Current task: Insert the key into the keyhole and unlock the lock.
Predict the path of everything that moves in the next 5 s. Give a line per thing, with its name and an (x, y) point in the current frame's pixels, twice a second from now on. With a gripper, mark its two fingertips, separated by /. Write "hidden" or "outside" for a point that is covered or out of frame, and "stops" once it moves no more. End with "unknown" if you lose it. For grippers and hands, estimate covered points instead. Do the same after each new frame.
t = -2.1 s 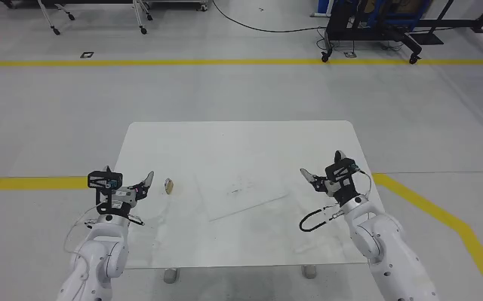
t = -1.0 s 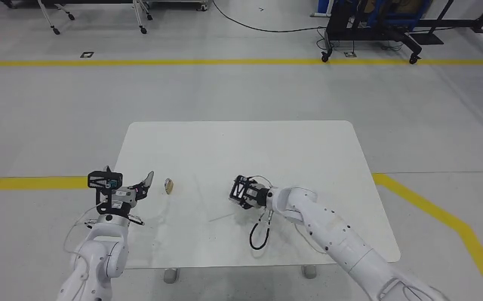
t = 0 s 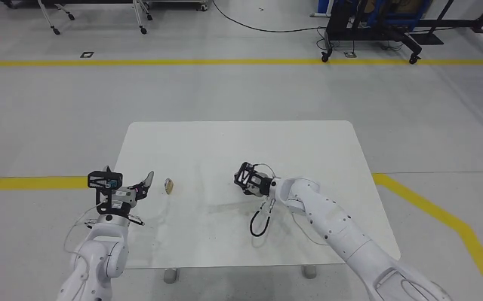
small silver key: hidden hidden hidden hidden hidden hidden hidden (248, 165) (228, 169) (225, 166) (221, 163)
robot's left gripper: (107, 168)/(156, 173) (107, 168)/(156, 173) (128, 156)/(176, 170) (184, 159)/(218, 186) (199, 173)/(222, 203) (202, 171)/(225, 202) (196, 167)/(221, 196) (174, 157)/(204, 172) (204, 165)/(198, 175) (214, 168)/(212, 176) (214, 168)/(214, 172)
robot's right gripper: (235, 178)/(235, 178) (237, 182)/(237, 182) (237, 182)/(237, 182) (237, 182)/(237, 182) (237, 182)/(237, 182) (241, 172)/(242, 171) (246, 173)/(246, 172) (248, 160)/(248, 160) (229, 163)/(229, 163) (221, 161)/(221, 160) (223, 156)/(223, 156)

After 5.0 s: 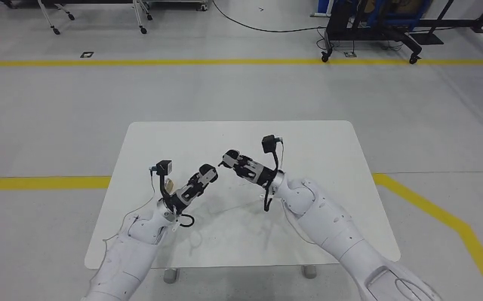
small silver key: (221, 163) (217, 167) (218, 167) (218, 168) (223, 174) (232, 181) (237, 178) (241, 175) (245, 173) stops
robot's left gripper: (214, 168)/(214, 172) (215, 169)/(215, 171) (214, 168)/(214, 170) (214, 169)/(214, 169) (216, 172)/(216, 172) (227, 182)/(227, 182) (230, 185)/(230, 185) (230, 182)/(231, 186) (168, 182)/(190, 207) (146, 177)/(177, 191) (162, 177)/(174, 183)
robot's right gripper: (223, 156)/(223, 156) (218, 161)/(218, 161) (219, 160)/(219, 160) (219, 162)/(219, 162) (234, 169)/(240, 157) (238, 187)/(241, 177) (235, 187)/(237, 180) (235, 183)/(235, 183) (246, 170)/(246, 170) stops

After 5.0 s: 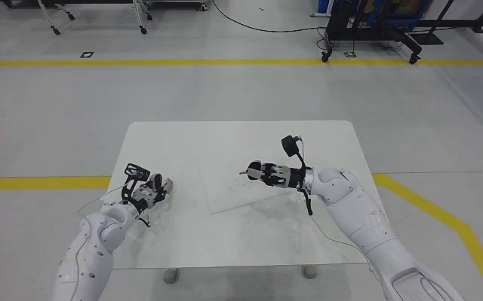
brass padlock: (169, 186) (168, 187) (177, 180) (192, 176) (204, 159) (206, 160) (214, 139) (216, 143) stops
small silver key: (245, 173) (245, 173) (245, 173) (242, 163) (243, 154) (243, 154) (230, 161) (226, 159) (226, 156) stops
robot's left gripper: (162, 177)/(174, 183) (168, 181)/(169, 181) (178, 172)/(179, 172) (195, 169)/(195, 169) (211, 153)/(210, 153) (211, 154)/(211, 154) (215, 132)/(215, 132) (217, 135)/(217, 135) stops
robot's right gripper: (246, 170)/(246, 170) (246, 170)/(246, 170) (246, 170)/(246, 170) (245, 161)/(245, 160) (246, 153)/(246, 153) (245, 153)/(245, 153) (233, 160)/(233, 160) (229, 155)/(229, 155) (229, 154)/(229, 154) stops

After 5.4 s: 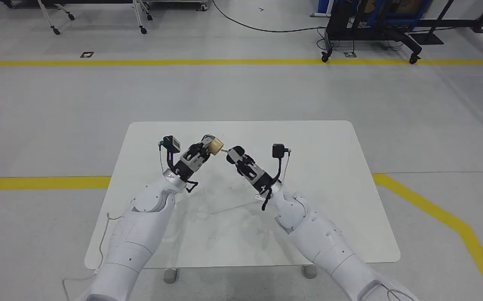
robot's right gripper: (230, 149)/(230, 149) (226, 150)/(226, 150) (222, 152)/(222, 152) (223, 152)/(228, 150) (226, 154)/(227, 154) (225, 153)/(225, 153) (228, 156)/(237, 151) (232, 153)/(233, 159) (229, 153)/(229, 155) (227, 153)/(226, 157) (225, 158)/(224, 158)

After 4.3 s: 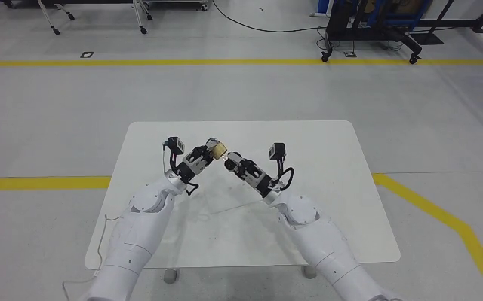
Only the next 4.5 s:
brass padlock: (217, 148) (219, 150) (221, 149) (222, 148) (222, 150) (222, 152) (228, 152) (239, 162) (248, 173) (253, 177)
small silver key: (224, 157) (225, 157) (228, 156) (231, 155) (230, 156) (229, 159) (233, 158) (246, 168) (256, 177) (263, 181)
robot's left gripper: (219, 140)/(219, 140) (220, 141)/(220, 141) (220, 141)/(220, 141) (219, 140)/(219, 139) (220, 140)/(220, 140) (223, 142)/(222, 142) (226, 146)/(225, 143) (214, 146)/(207, 133) (192, 134)/(187, 122) (190, 133)/(185, 120)
robot's right gripper: (229, 152)/(228, 156) (225, 156)/(225, 157) (229, 154)/(229, 154) (233, 151)/(233, 151) (231, 152)/(228, 161) (225, 155)/(226, 159) (230, 156)/(230, 156) (252, 164)/(252, 164) (247, 175)/(247, 175) (259, 152)/(273, 172)

